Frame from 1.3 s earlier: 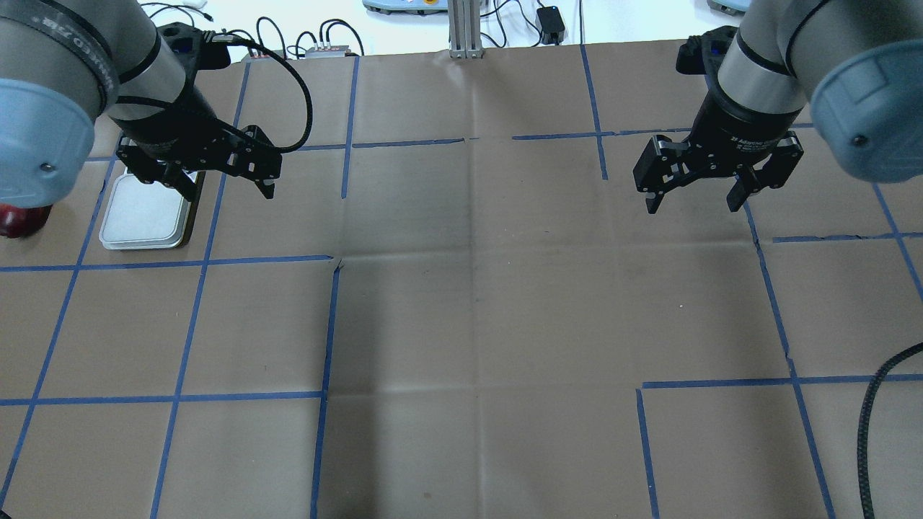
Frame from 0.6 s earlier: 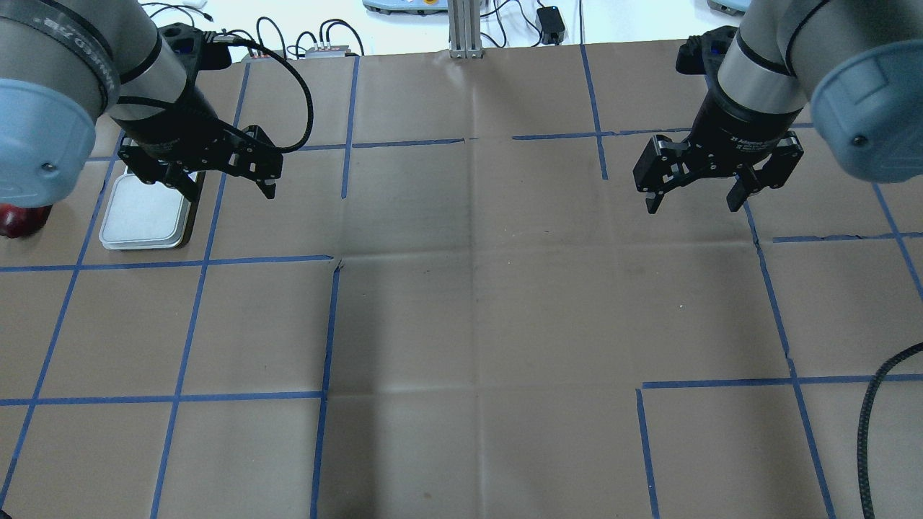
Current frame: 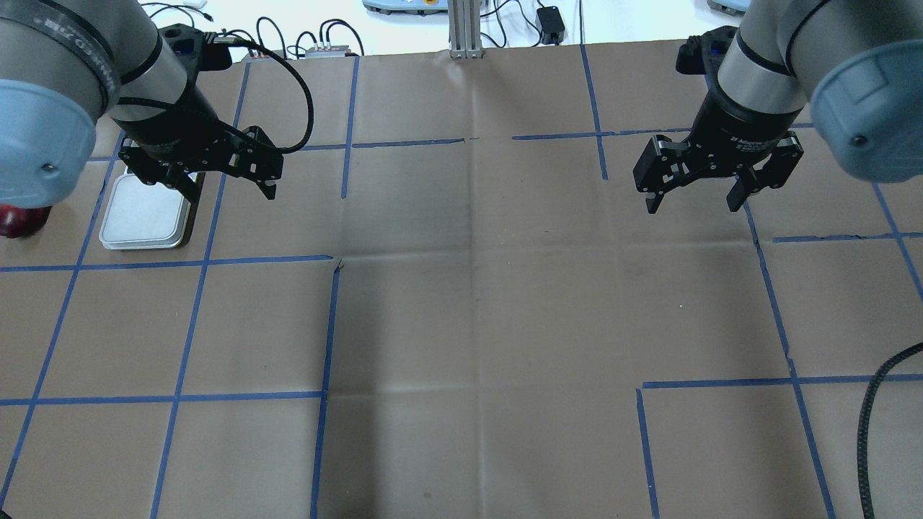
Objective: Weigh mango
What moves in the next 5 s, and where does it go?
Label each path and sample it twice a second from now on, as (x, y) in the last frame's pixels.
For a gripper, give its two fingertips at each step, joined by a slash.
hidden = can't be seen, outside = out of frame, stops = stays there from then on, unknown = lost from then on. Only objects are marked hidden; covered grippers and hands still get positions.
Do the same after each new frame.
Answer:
red and yellow mango: (23, 209) (23, 209) (23, 209) (23, 209) (23, 209) (23, 209) (23, 209) (23, 209) (21, 209) (50, 191) (102, 176)
robot's left gripper: (200, 197)/(270, 194) (155, 198)/(221, 196) (62, 195)/(120, 196) outside/(44, 203) outside/(20, 195) outside/(34, 189) (1, 189)/(38, 192) (8, 200)/(43, 203) (14, 211)/(38, 214) (28, 201)/(52, 203) (102, 178)/(127, 179)

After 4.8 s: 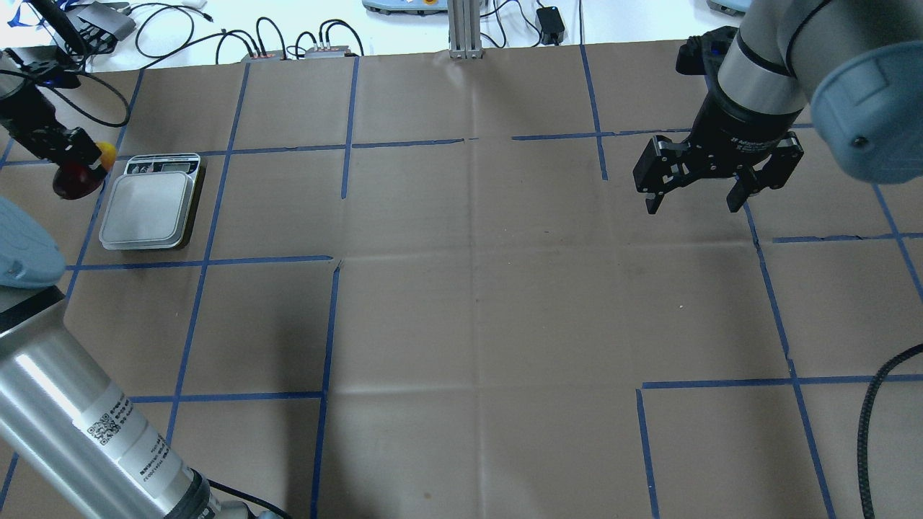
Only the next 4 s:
red and yellow mango: (84, 172) (124, 183) (133, 192) stops
robot's left gripper: (76, 175)/(100, 178) (117, 187)/(143, 189) (127, 196)/(152, 197) (112, 188)/(151, 191) (98, 146)/(149, 148) (169, 137)/(236, 131) (213, 191)/(283, 183) (216, 216)/(286, 210) (219, 223)/(288, 218)

